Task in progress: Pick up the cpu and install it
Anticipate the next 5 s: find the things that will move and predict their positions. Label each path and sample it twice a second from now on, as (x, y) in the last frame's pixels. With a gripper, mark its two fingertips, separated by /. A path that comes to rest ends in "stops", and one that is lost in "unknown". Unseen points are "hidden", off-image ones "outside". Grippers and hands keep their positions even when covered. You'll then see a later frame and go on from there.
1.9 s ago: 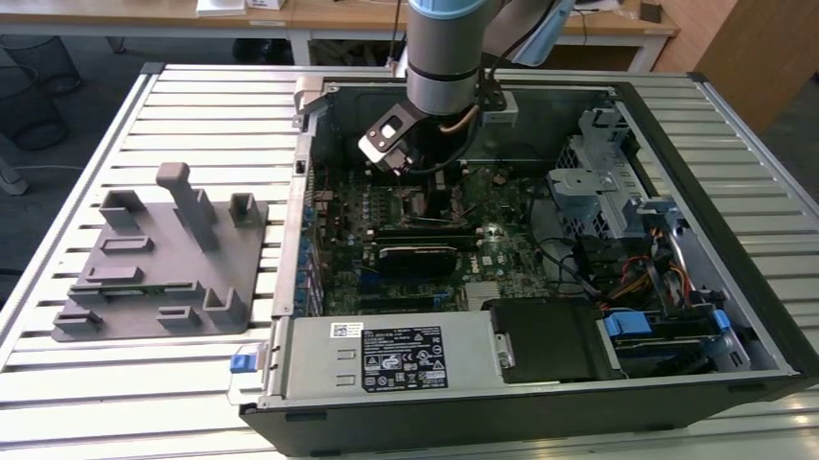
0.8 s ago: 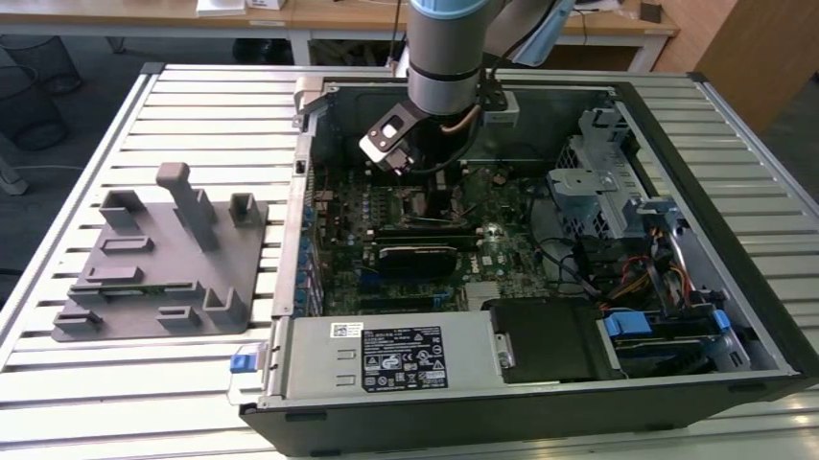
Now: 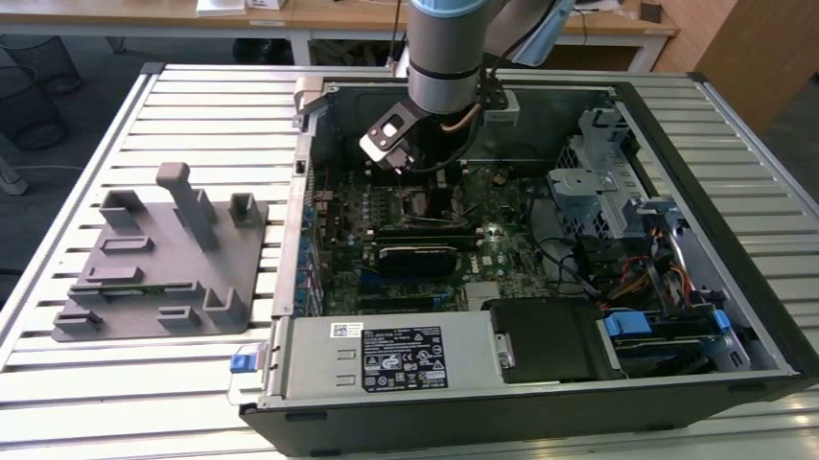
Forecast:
gripper: (433, 228)/(429, 203) (433, 226)/(430, 201) (432, 219)/(430, 205) (432, 212)/(431, 209) (432, 208)/(432, 208) (432, 206)/(432, 206) (432, 205)/(432, 205) (432, 204)/(432, 203) (432, 202)/(432, 202) (433, 200)/(432, 199) (433, 193)/(433, 193)

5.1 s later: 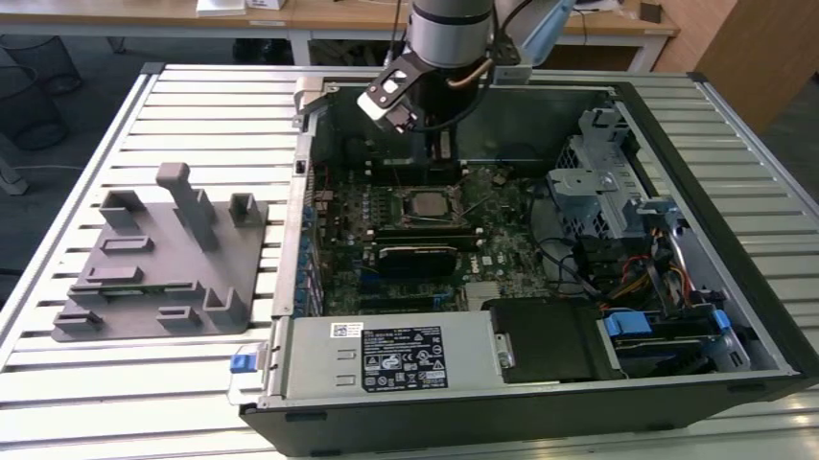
gripper: (434, 191)/(433, 191) (435, 180)/(435, 180) (435, 179)/(435, 179) (436, 184)/(436, 184) (443, 184)/(443, 184) (450, 184)/(450, 184) (457, 184)/(456, 184) (462, 183)/(462, 183) (470, 183)/(470, 182) (476, 183)/(476, 183) (483, 184)/(483, 184)

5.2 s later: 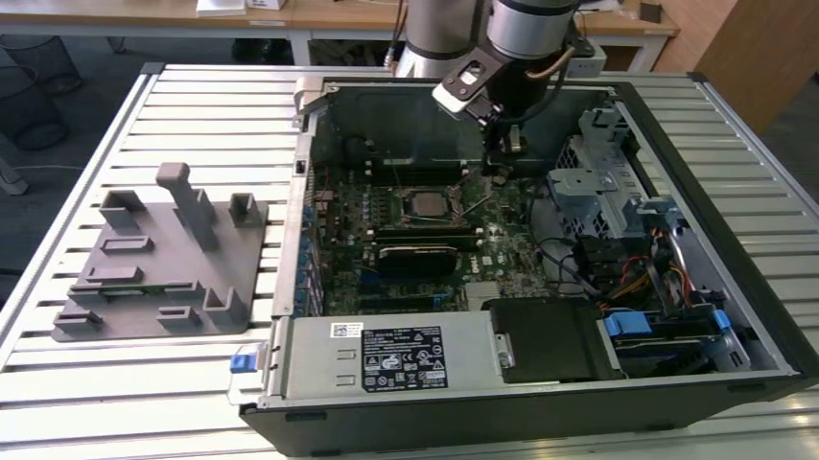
gripper: (487, 185)/(487, 185) (495, 186)/(494, 185) (500, 187)/(500, 187) (503, 189)/(503, 189) (502, 193)/(502, 193) (500, 195)/(500, 195) (493, 196)/(493, 196) (486, 198)/(486, 197) (480, 199)/(480, 199) (475, 201)/(474, 200) (469, 202)/(469, 201)

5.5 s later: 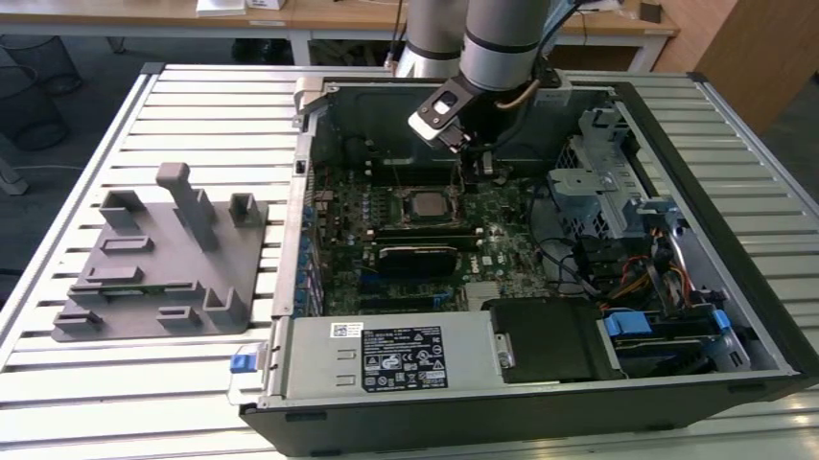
metal CPU socket lever: (458, 199) (454, 199) (450, 200) (445, 201) (442, 202) (438, 204) (435, 206) (433, 207) (431, 209) stops
gripper: (465, 203)/(465, 202) (461, 203)/(461, 203) (456, 205)/(456, 204) (448, 206)/(448, 206) (437, 208)/(437, 207) (429, 209)/(429, 208) (425, 209)/(424, 209) (421, 210)/(421, 209) (415, 210)/(415, 210) stops

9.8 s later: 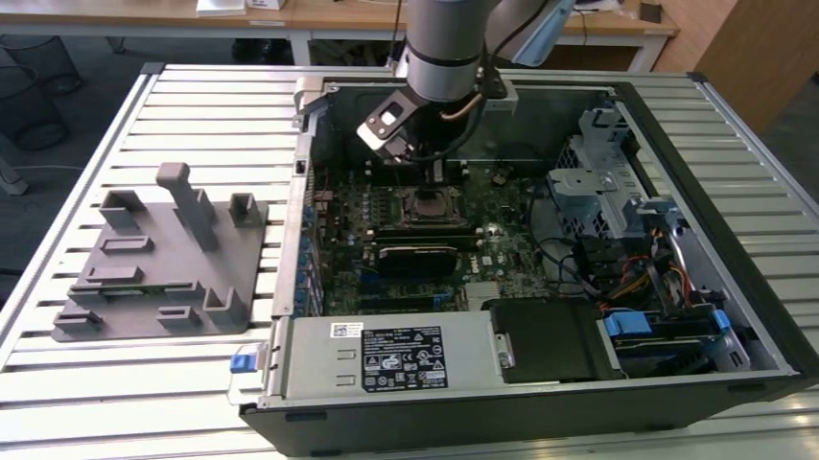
gripper: (426, 209)/(426, 209) (427, 210)/(427, 210) (428, 210)/(428, 210) (428, 208)/(428, 207) (429, 202)/(428, 202) (429, 196)/(429, 196) (430, 189)/(430, 189) (431, 181)/(431, 181) (433, 170)/(433, 170) stops

